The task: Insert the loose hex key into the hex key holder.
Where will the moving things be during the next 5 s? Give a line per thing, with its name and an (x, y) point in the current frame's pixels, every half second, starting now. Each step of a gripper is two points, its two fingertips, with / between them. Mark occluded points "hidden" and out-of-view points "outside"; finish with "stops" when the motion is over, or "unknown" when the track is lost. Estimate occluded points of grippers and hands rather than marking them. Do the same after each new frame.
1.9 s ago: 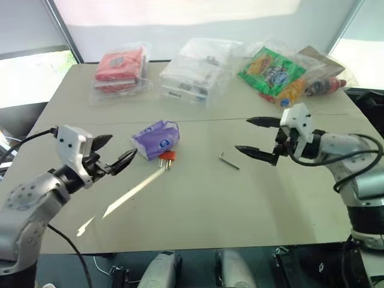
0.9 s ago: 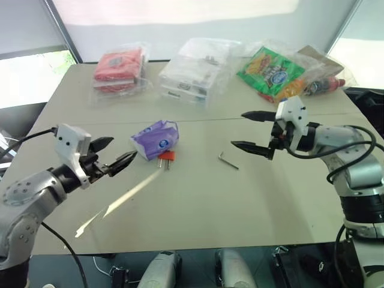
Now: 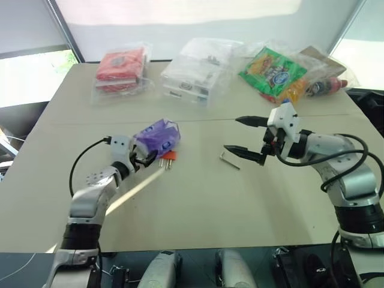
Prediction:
purple tissue pack: (157, 138) (160, 134) (110, 143) (59, 152) (27, 159) (22, 164) (21, 165) (21, 165) (17, 168) (19, 167) (12, 171)
orange hex key holder: (167, 157) (167, 157) (167, 157) (167, 157) (167, 157) (163, 157) (162, 157) (162, 157) (159, 158) (164, 143) (170, 122)
metal hex key: (228, 161) (228, 161) (228, 161) (228, 161) (228, 161) (224, 161) (223, 161) (223, 161) hidden (222, 161) (219, 161)
left gripper: (137, 145)/(157, 151) (147, 143)/(155, 146) (103, 149)/(111, 152) (59, 155)/(67, 158) (30, 149)/(53, 148) (80, 143)/(108, 144) (100, 155)/(125, 162) (100, 158)/(127, 165) (99, 159)/(126, 165) (100, 151)/(126, 159) (138, 120)/(157, 133)
right gripper: (235, 119)/(223, 146) (235, 119)/(223, 146) (231, 120)/(220, 147) (227, 121)/(217, 148) (224, 122)/(215, 149) (194, 132)/(189, 157) (174, 143)/(172, 168) (170, 143)/(166, 166) (165, 148)/(162, 164) (171, 136)/(170, 147) (177, 113)/(178, 126)

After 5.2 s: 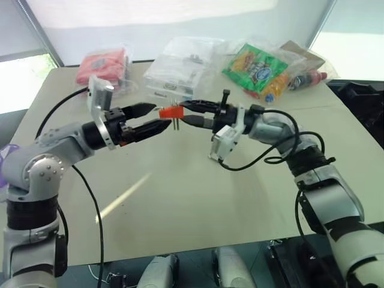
purple tissue pack: (8, 173) (9, 173) (11, 172) (14, 170) (15, 169) (21, 165) (24, 163) (23, 164) (22, 165) (18, 167) (15, 170)
orange hex key holder: (172, 113) (171, 111) (172, 113) (173, 113) (171, 111) (166, 111) (165, 112) (168, 114) (172, 113) (182, 106) (181, 103)
metal hex key: (218, 161) (218, 161) (219, 161) (220, 161) (220, 161) (223, 160) (219, 151) (210, 135) (203, 110) (201, 62) (192, 69)
left gripper: (157, 106)/(172, 121) (164, 106)/(180, 123) (170, 102)/(182, 117) (176, 108)/(182, 112) (173, 107)/(179, 110) (168, 108)/(173, 111) (167, 109)/(172, 112) (170, 111)/(175, 114) (174, 110)/(179, 113) (183, 102)/(189, 105) (183, 99)/(188, 102)
right gripper: (179, 104)/(181, 118) (180, 102)/(181, 118) (181, 105)/(183, 120) (182, 103)/(183, 119) (191, 96)/(187, 124) (210, 127)/(200, 151) (214, 143)/(205, 157) (206, 130)/(202, 138) (201, 107)/(199, 109) (201, 55)/(198, 57) (191, 61)/(188, 63)

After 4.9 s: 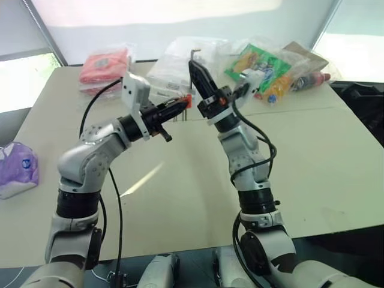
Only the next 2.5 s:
purple tissue pack: (15, 170) (15, 170) (15, 170) (16, 169) (20, 166) (23, 164)
orange hex key holder: (181, 103) (181, 102) (181, 102) (181, 100) (193, 105) (210, 114)
metal hex key: (192, 68) (190, 72) (189, 75) (189, 84) (200, 104) (216, 112)
left gripper: (183, 100)/(188, 102) (183, 99)/(188, 101) (182, 98)/(188, 100) (182, 97)/(188, 99) (193, 102)/(198, 104) (211, 109)/(215, 112)
right gripper: (192, 60)/(189, 62) (189, 63)/(186, 66) (188, 66)/(185, 68) (198, 75)/(189, 82) (228, 99)/(210, 112) (251, 116)/(235, 127)

